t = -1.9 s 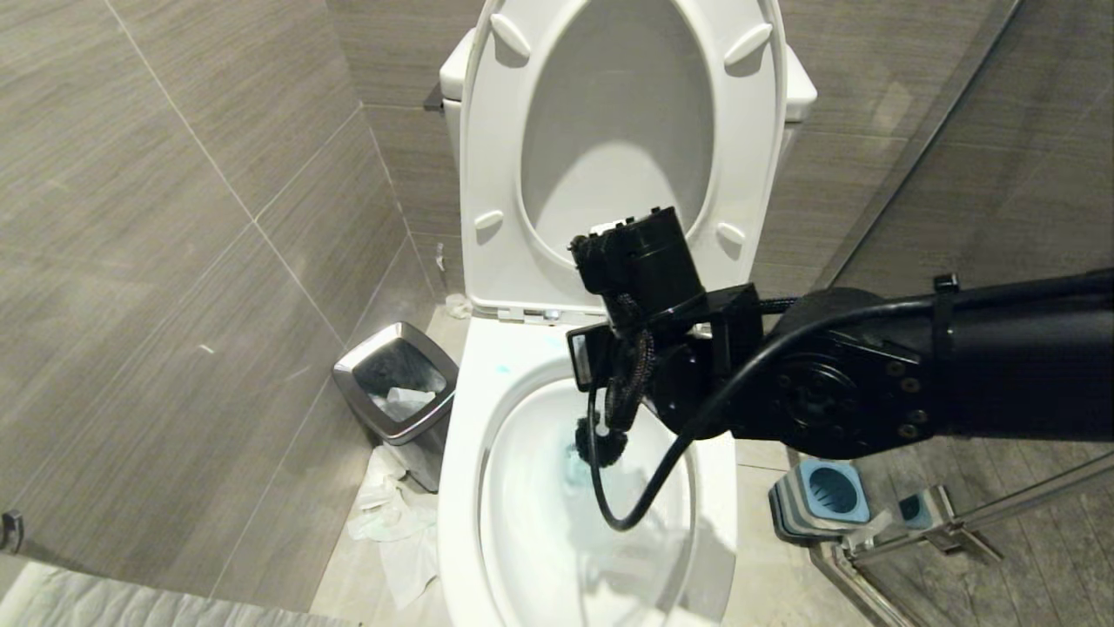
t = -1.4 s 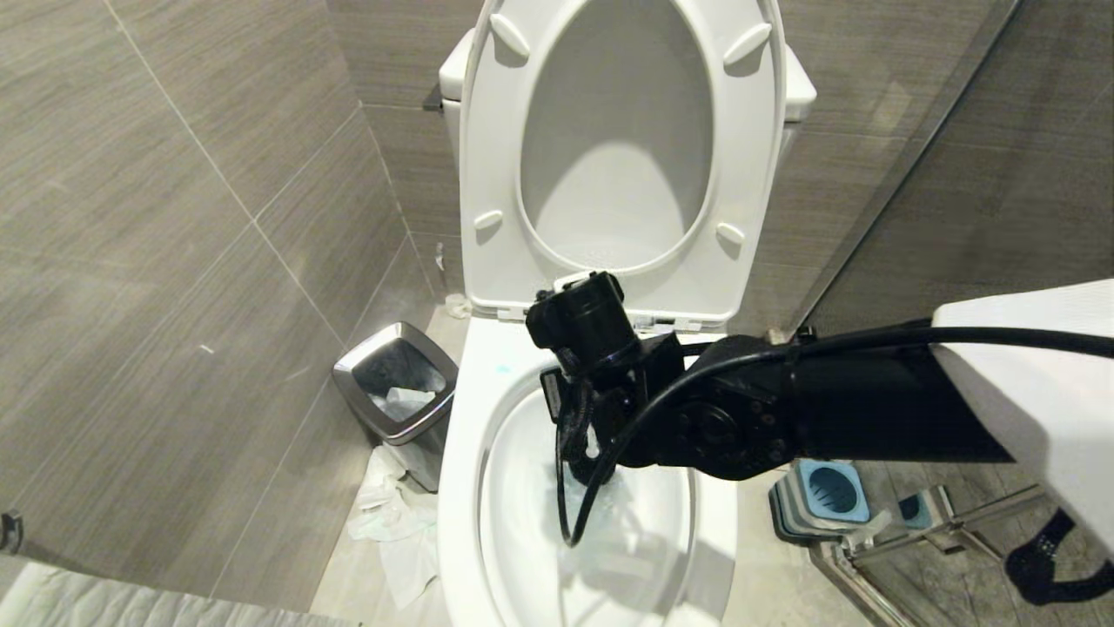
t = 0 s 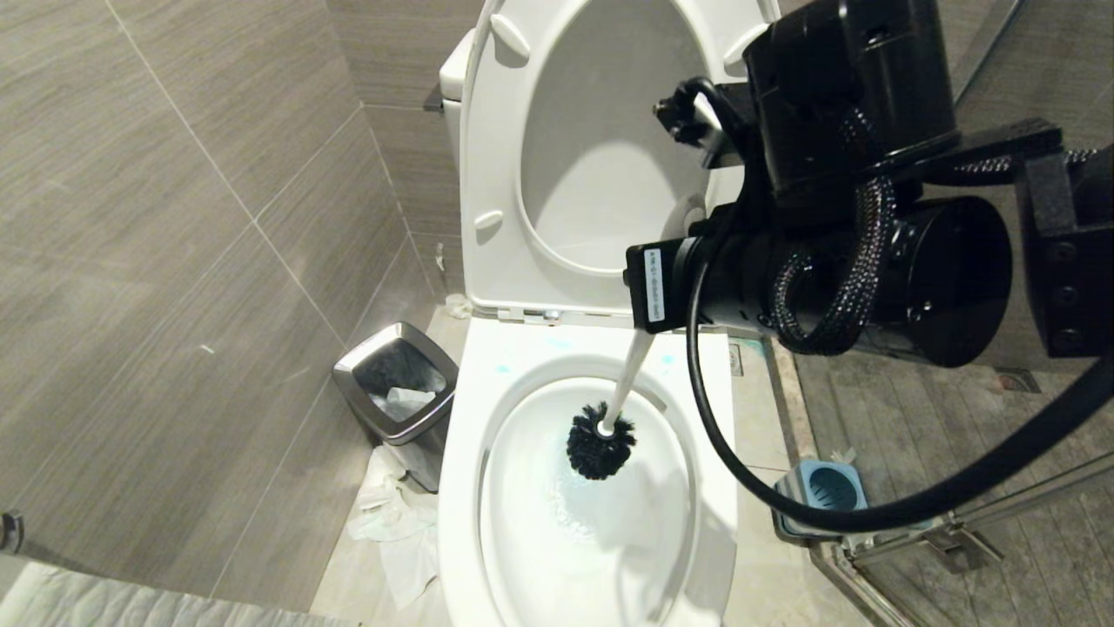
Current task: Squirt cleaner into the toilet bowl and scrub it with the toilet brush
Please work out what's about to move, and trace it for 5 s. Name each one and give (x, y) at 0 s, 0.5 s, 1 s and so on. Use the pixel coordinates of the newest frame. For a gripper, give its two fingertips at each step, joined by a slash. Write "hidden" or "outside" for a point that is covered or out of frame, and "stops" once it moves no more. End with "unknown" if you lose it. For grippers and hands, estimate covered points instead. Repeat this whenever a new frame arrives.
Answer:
white toilet brush with black bristles: (639, 350) (640, 340) (709, 304) (782, 271) (848, 313) (914, 355) (933, 395) (916, 423) (892, 444) (878, 453) (873, 460)
right gripper: (660, 287)/(670, 263) (661, 279)/(672, 255) (721, 239)/(744, 218) (786, 202)/(821, 184) (859, 247)/(894, 233) (931, 293)/(966, 282) (949, 342)/(980, 333) (934, 373)/(965, 366) (915, 394)/(945, 388) (901, 418)/(924, 407) (894, 435)/(911, 416)

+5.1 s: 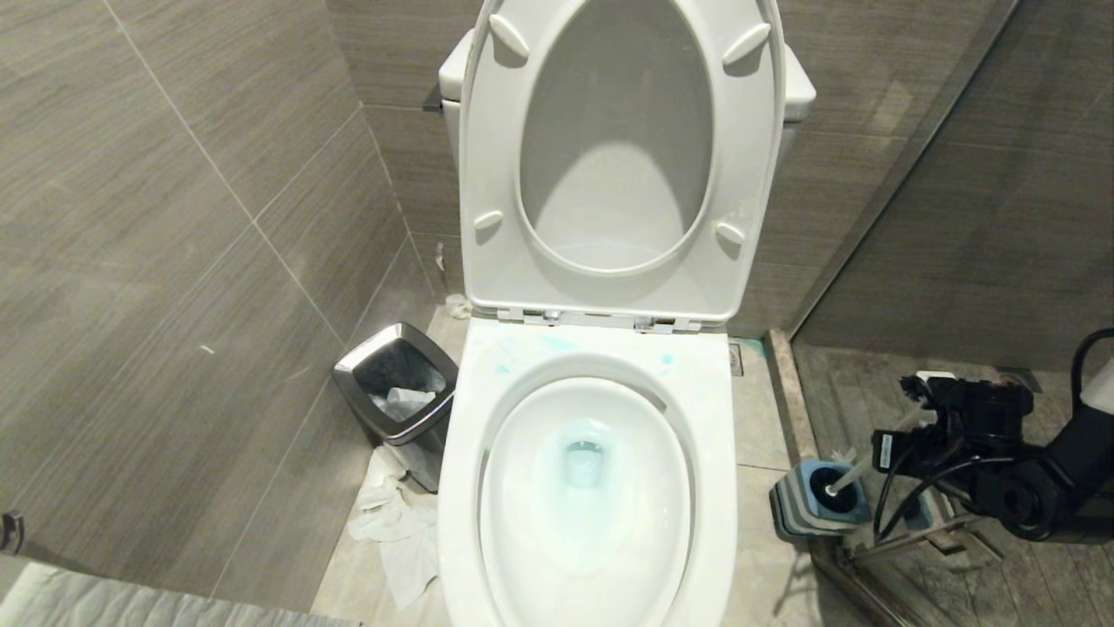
right gripper: (893, 439)/(909, 418) (891, 439)/(932, 428) (889, 439)/(956, 437) (924, 396)/(1021, 385) (994, 329)/(1109, 307) outside outside outside outside outside outside

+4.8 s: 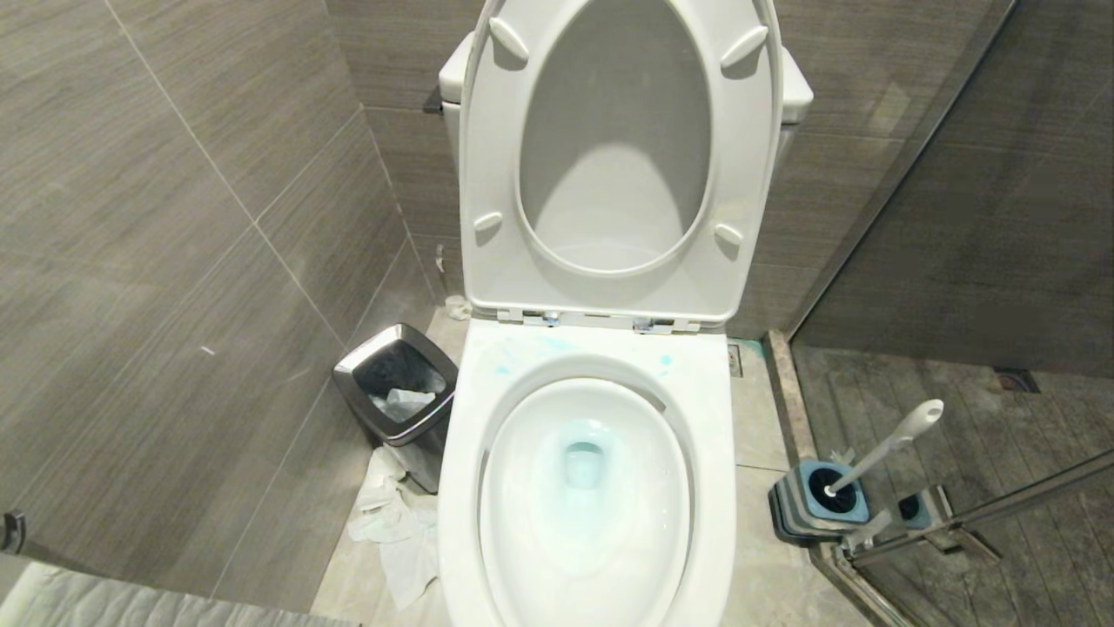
left gripper: outside outside outside outside outside outside outside outside outside (326, 52)/(329, 64) (317, 29)/(322, 41)

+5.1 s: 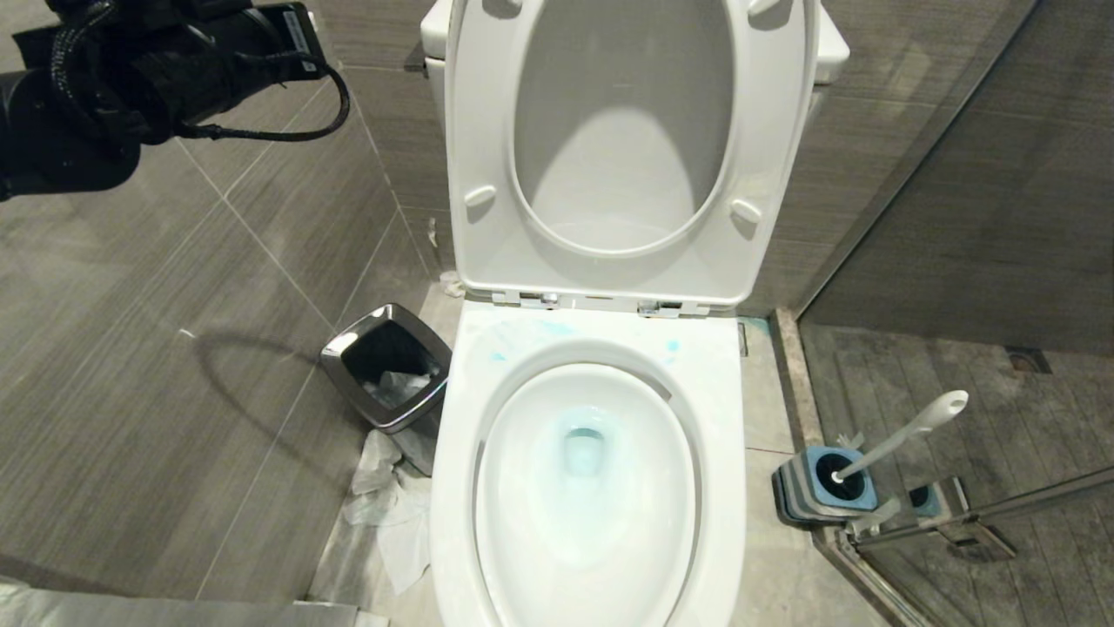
white toilet brush with black bristles: (891, 448) (917, 430) (935, 423) stops
white toilet seat: (627, 124) (638, 105) (648, 94) stops
white toilet lid: (628, 120) (639, 102) (649, 91) stops

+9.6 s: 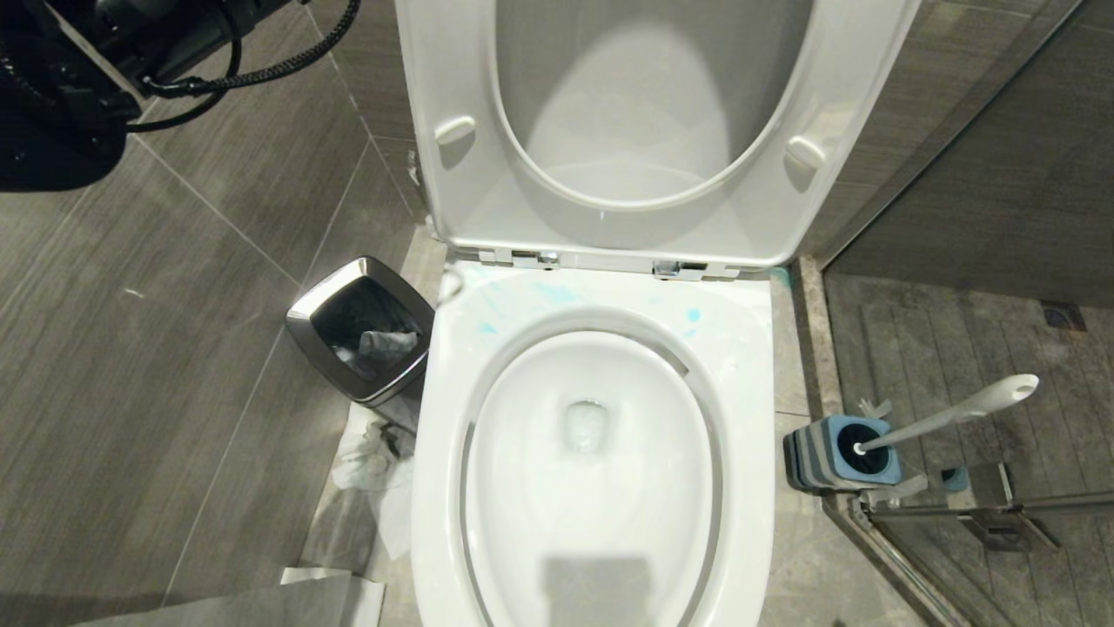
white toilet seat: (649, 94) (651, 94) (652, 94) (653, 94) (653, 94) (654, 94) (663, 96) (691, 101) (703, 148) (712, 335) (677, 376)
white toilet lid: (651, 91) (653, 91) (654, 91) (654, 91) (654, 91) (656, 91) (665, 91) (691, 92) (708, 98) (716, 101) (695, 141)
left gripper: outside outside outside outside outside outside outside (334, 2)/(343, 21) (293, 38)/(302, 64) (226, 33)/(238, 57) (171, 0)/(181, 16)

